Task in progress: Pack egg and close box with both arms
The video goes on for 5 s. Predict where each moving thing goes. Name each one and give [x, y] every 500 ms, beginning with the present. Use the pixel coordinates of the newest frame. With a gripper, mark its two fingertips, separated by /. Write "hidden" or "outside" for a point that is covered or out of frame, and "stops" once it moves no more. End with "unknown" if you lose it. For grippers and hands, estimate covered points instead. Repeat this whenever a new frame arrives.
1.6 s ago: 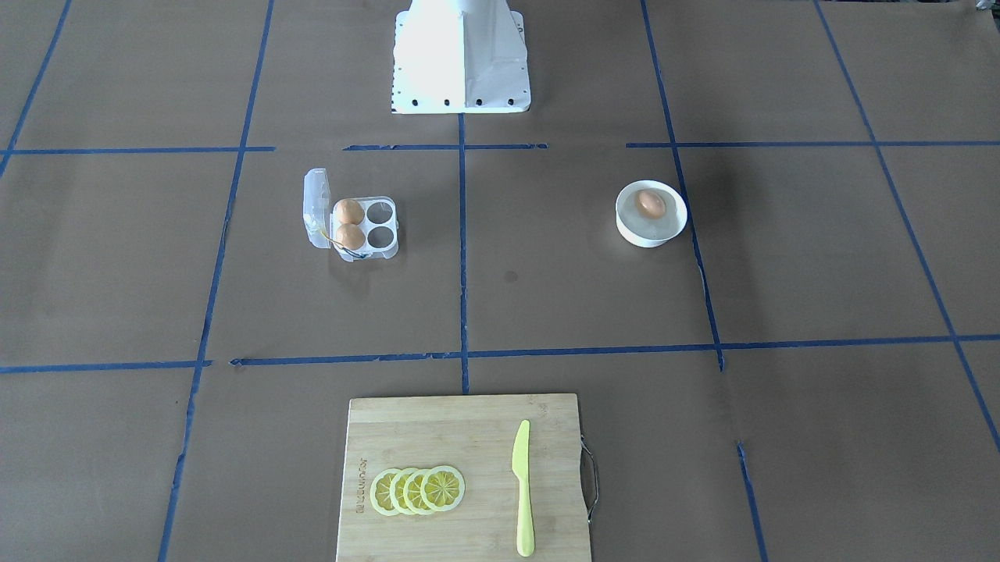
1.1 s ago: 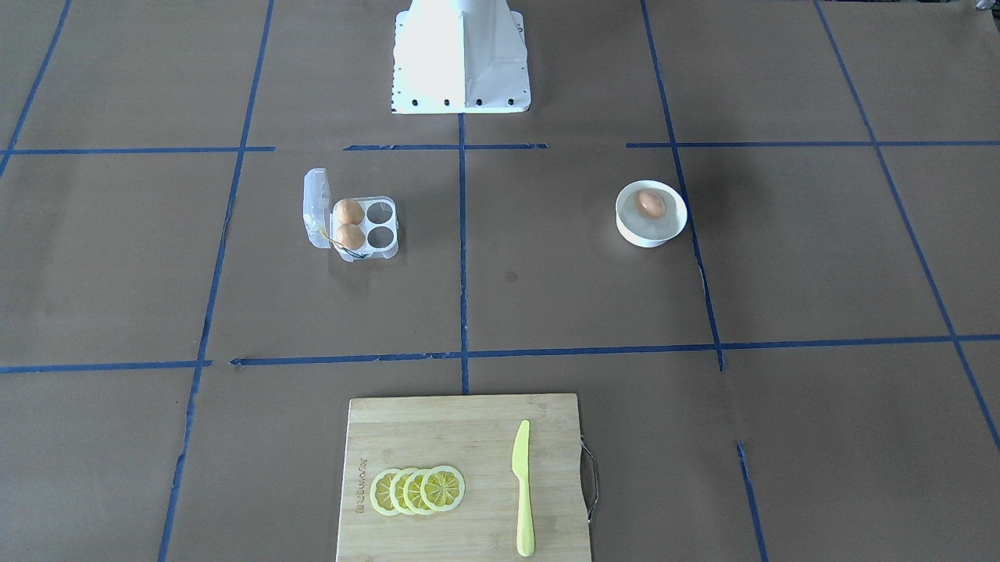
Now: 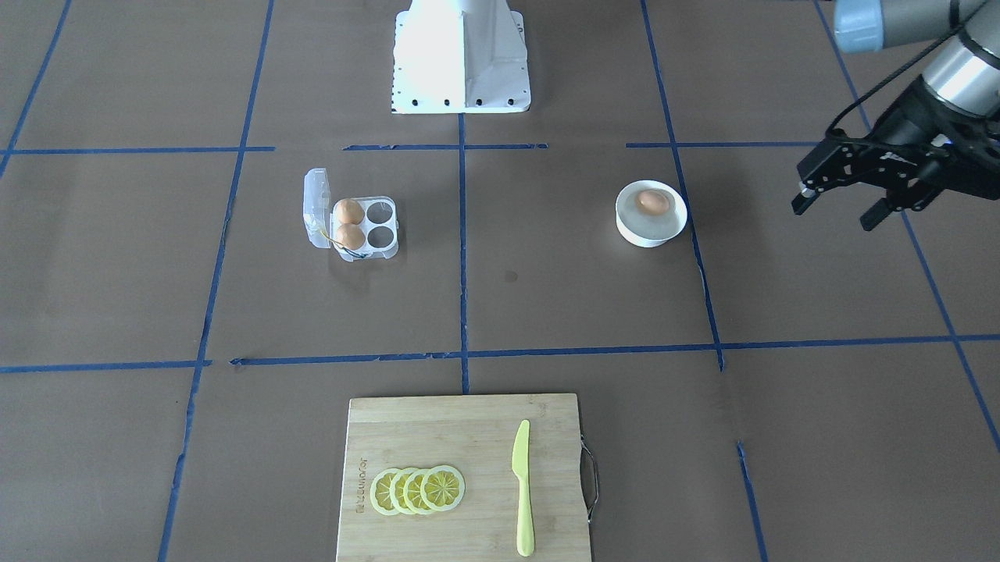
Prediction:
robot's left gripper: [865, 228]/[801, 212] [723, 197]/[673, 204] [685, 193]/[642, 206] [679, 197]/[639, 211] [678, 202]/[641, 215] [670, 200]/[636, 212] [667, 199]/[633, 211] [665, 198]/[631, 209] [664, 199]/[631, 211] [662, 200]/[629, 211] [657, 205]/[626, 216]

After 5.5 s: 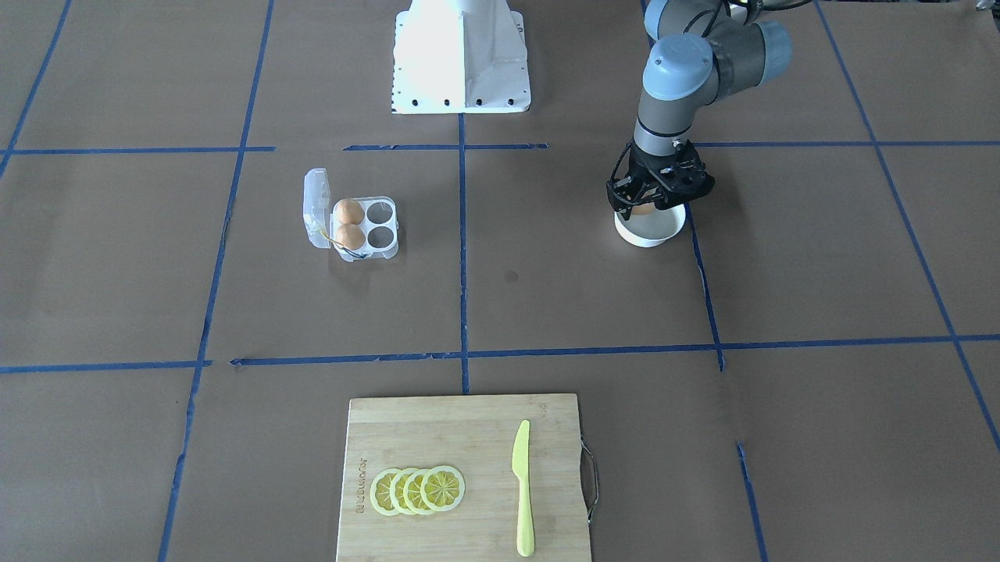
brown egg: [642, 206] [643, 200] [644, 195] [564, 187] [489, 183] [446, 185] [402, 186] [377, 191] [377, 201] stops
robot's left gripper: [655, 206]/[626, 217] [661, 201]/[632, 212] [665, 196]/[634, 208] [579, 187]/[549, 195] [471, 187]/[441, 189] [407, 189]/[377, 189] [387, 188]/[356, 186] [387, 201]/[357, 198] [389, 210]/[360, 208] [399, 207]/[354, 203] [412, 216]/[365, 210]

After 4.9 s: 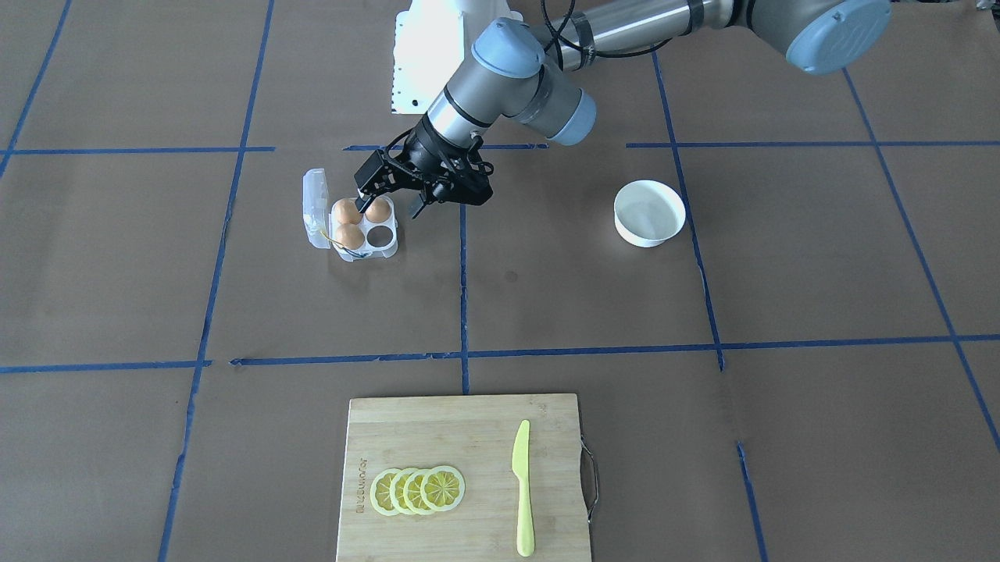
robot's left gripper: [408, 215]/[361, 210] [470, 207]/[418, 202] [577, 210]/[518, 204] [672, 223]/[610, 216] [716, 234]/[652, 227] [740, 237]/[675, 230] [763, 239]/[698, 231] [814, 242]/[748, 229] [940, 260]/[868, 240] outside outside
robot's right gripper: outside outside [79, 236]/[31, 241] [213, 227]/[208, 228] [281, 206]/[281, 206] [374, 190]/[374, 190] [436, 175]/[423, 180] [423, 162]/[369, 176] [281, 218]/[211, 226] [35, 237]/outside outside

